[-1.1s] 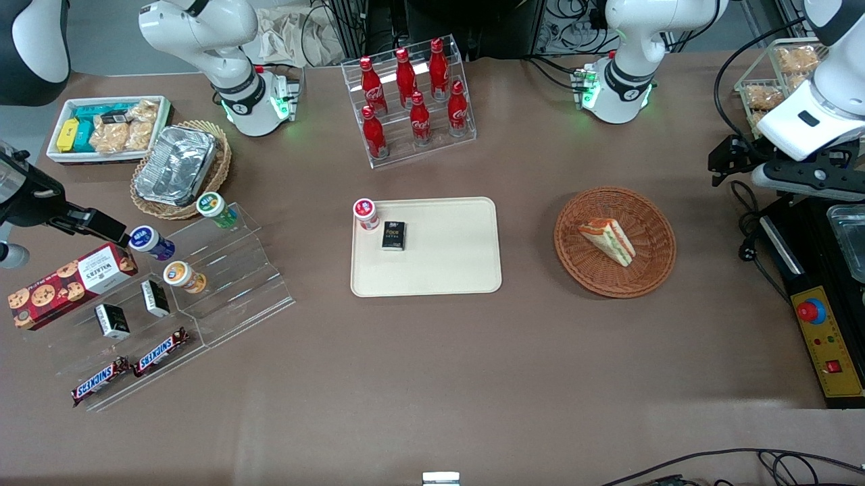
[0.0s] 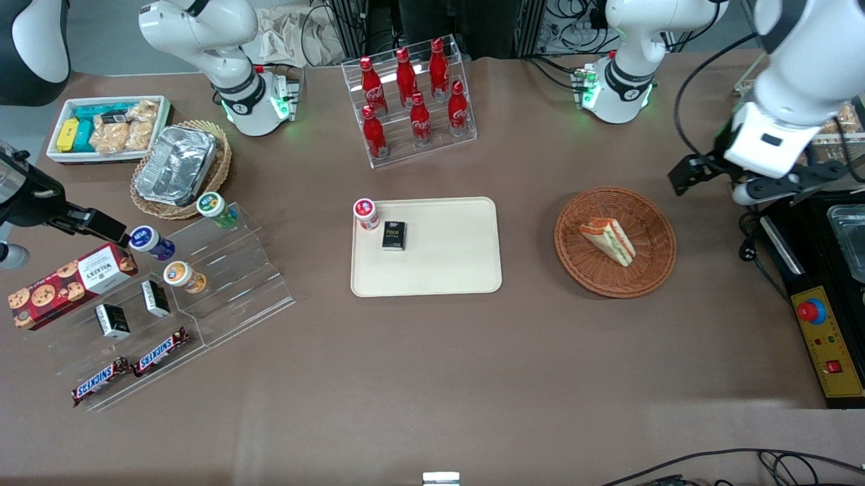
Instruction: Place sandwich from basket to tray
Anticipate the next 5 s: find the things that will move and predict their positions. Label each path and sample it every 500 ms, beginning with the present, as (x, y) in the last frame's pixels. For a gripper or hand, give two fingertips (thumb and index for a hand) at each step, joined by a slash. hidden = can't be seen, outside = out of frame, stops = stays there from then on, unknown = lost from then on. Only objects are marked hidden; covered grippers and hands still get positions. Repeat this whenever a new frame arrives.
wrapped triangular sandwich: (610, 240) (610, 240) (610, 240) (610, 240) (610, 240) (618, 236) (631, 229) (625, 222) (585, 216) (522, 220) (485, 230)
human hand: outside outside outside outside outside outside outside (362, 14)/(357, 21) (372, 12)/(368, 19) outside (557, 7)/(545, 11)
gripper: (679, 192)/(728, 179) (638, 191)/(679, 168) (621, 218)/(655, 195) (606, 232)/(633, 209) (595, 244)/(619, 222) (598, 248)/(614, 232) (609, 242)/(617, 235) (640, 210)/(649, 206) (577, 195)/(587, 194) (508, 199)/(518, 200) (479, 211)/(487, 213)

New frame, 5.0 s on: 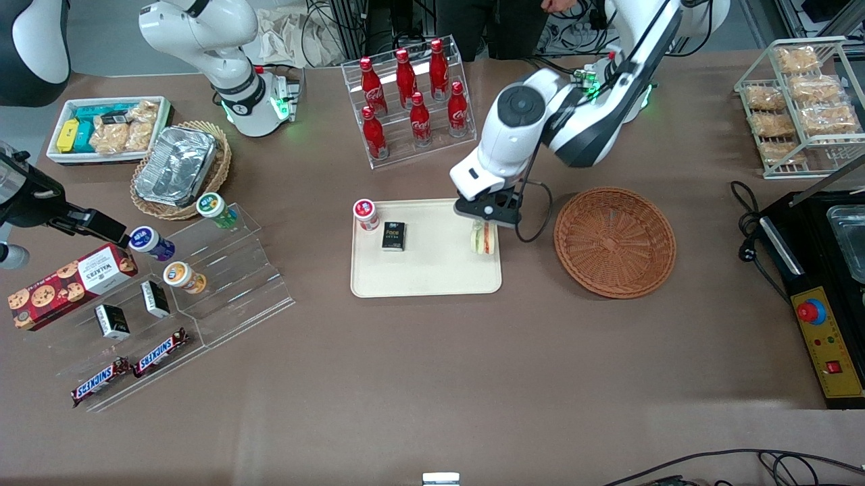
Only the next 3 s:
human hand: (557, 7)/(545, 11) (427, 12)/(422, 19) (409, 9)/(405, 16) (367, 6)/(363, 12) (395, 12)/(389, 19) outside outside
gripper: (478, 212)/(486, 214) (479, 228)/(486, 230) (480, 234)/(487, 235) (464, 239)/(493, 243) (504, 235)/(547, 231) (586, 216)/(638, 220) (692, 203)/(746, 210)

